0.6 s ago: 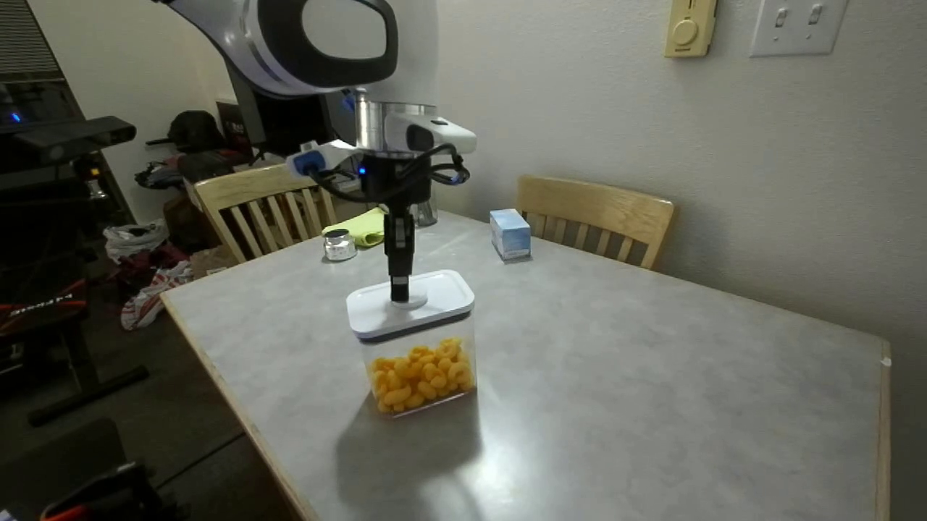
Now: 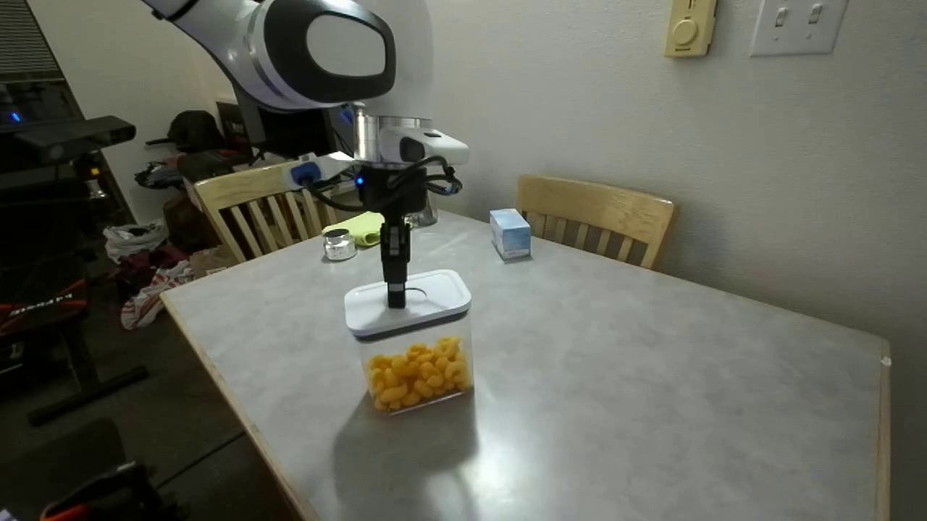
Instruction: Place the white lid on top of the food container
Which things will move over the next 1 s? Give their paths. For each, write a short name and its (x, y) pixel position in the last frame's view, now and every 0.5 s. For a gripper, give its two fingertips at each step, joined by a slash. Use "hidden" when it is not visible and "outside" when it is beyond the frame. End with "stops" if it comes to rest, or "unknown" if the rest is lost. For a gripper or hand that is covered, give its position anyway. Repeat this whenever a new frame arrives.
gripper: (398, 305)/(398, 305) (400, 286)/(400, 286) (413, 211)/(410, 212)

